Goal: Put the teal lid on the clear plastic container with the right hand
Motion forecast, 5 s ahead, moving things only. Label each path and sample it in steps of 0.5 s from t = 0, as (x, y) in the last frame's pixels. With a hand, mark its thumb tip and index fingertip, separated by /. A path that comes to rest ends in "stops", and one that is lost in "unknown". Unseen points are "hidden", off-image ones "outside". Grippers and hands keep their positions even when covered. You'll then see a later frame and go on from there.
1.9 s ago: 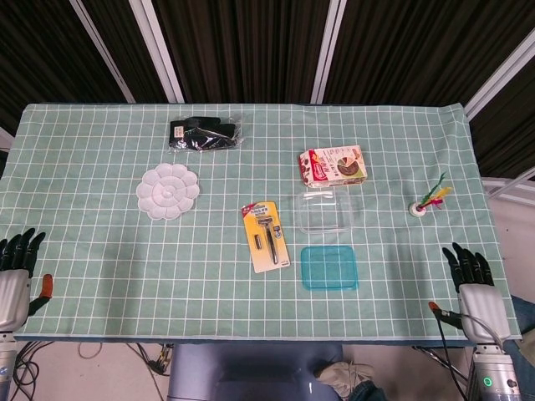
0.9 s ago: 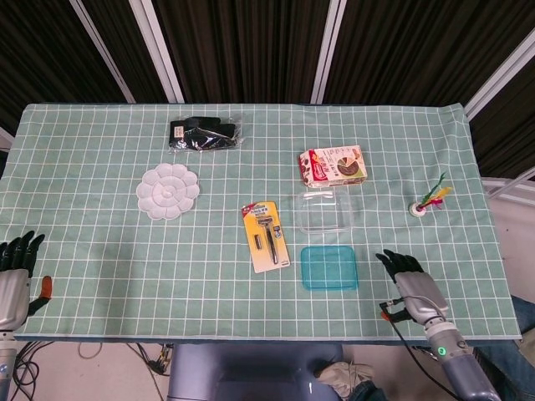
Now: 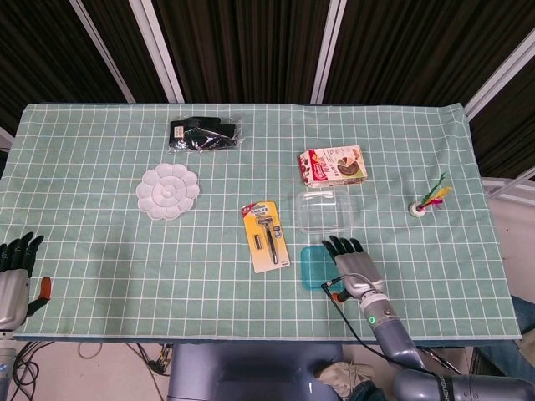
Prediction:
teal lid: (329, 267) (329, 267) (329, 267) (329, 267) (329, 267) (329, 267) (329, 267) (330, 266) (332, 265) (343, 256) (340, 228)
right robot hand: (333, 295)/(323, 241) (330, 293)/(319, 240) (329, 292)/(319, 238) (329, 292)/(318, 240) (329, 292)/(319, 240) (329, 292)/(319, 239) (328, 291)/(318, 238) (330, 291)/(320, 237) (334, 292)/(323, 236) (343, 284)/(334, 225) (342, 254)/(332, 196)

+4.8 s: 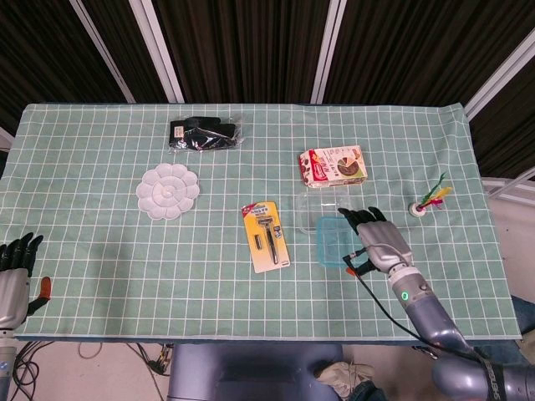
teal lid: (347, 241) (329, 207) (328, 207) (323, 211) stops
right robot hand: (347, 270)/(339, 209) (334, 230)/(321, 176) (329, 229)/(318, 177) (324, 232)/(313, 181) stops

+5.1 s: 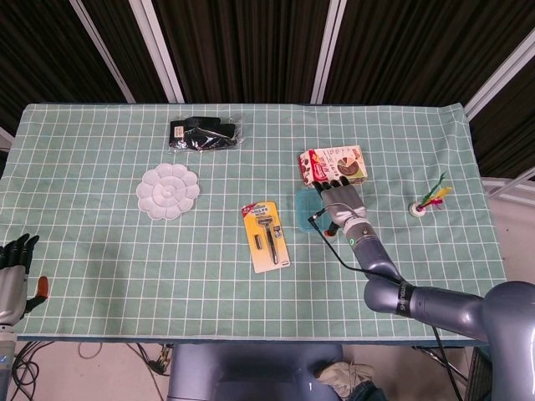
right robot hand: (325, 231)/(313, 182) (326, 230)/(314, 182) (330, 226)/(320, 181) (336, 221)/(330, 189) (336, 216)/(338, 208) (339, 215)/(342, 210) (341, 217)/(344, 211) (341, 212)/(343, 207) (338, 195)/(341, 191) (338, 186)/(339, 183) (337, 188)/(339, 186)

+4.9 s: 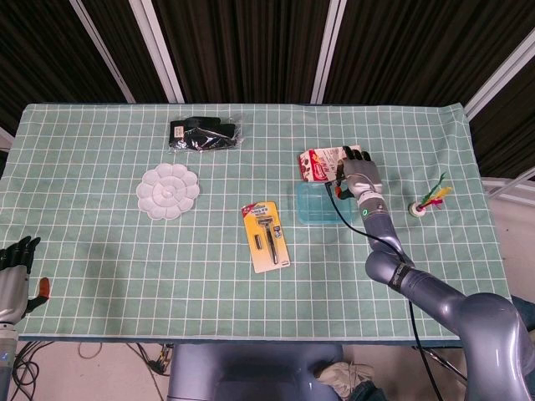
right robot hand: (337, 188)/(339, 185) (338, 190)/(339, 188) (328, 189)/(330, 186) (308, 191)/(310, 186) (306, 188)/(308, 184) (304, 189)/(306, 185) (302, 190)/(304, 186) (300, 190)/(303, 187) (298, 193)/(301, 190) (318, 179)/(322, 173) (385, 230)/(388, 185)

